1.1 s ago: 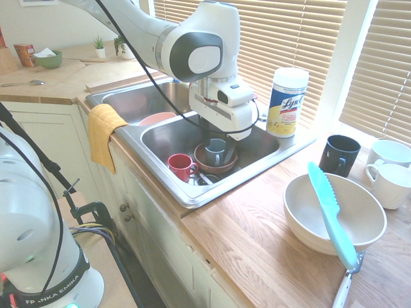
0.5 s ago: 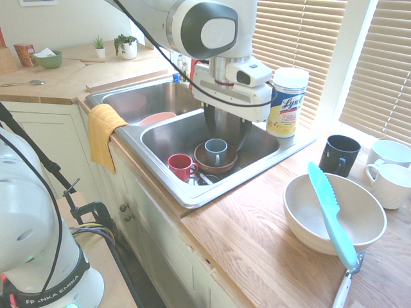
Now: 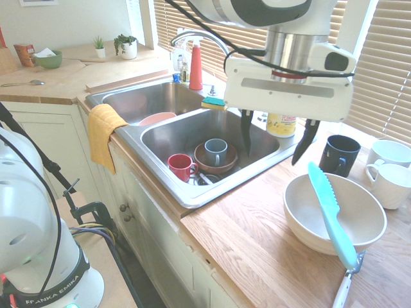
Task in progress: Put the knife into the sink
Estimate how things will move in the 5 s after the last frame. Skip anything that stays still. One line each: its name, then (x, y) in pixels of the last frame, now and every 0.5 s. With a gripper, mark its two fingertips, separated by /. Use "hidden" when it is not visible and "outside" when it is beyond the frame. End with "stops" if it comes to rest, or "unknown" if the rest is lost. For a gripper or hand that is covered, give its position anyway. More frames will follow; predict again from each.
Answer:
turquoise plastic knife: (331, 215) (331, 215) (331, 215) (331, 215) (328, 215) (325, 212) (336, 199) (344, 164) (277, 118) (249, 131) (221, 144)
gripper: (294, 161)/(253, 153) (336, 201)/(289, 193) (345, 219)/(300, 209) (345, 219)/(301, 208) (336, 222)/(305, 213) (329, 222)/(314, 218) (336, 208)/(329, 205) (352, 168)/(343, 166) (280, 123)/(274, 122) (229, 123)/(226, 121) (218, 148)/(215, 146)

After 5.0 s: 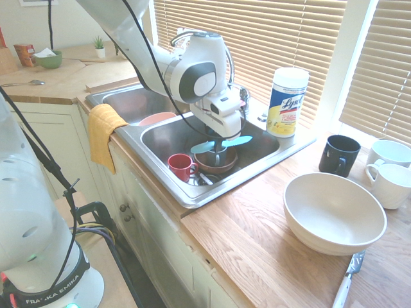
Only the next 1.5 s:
turquoise plastic knife: (221, 144) (226, 166) (223, 178) hidden
gripper: (218, 148)/(215, 146) (222, 171)/(220, 169) (217, 186)/(214, 184) (212, 194)/(210, 192)

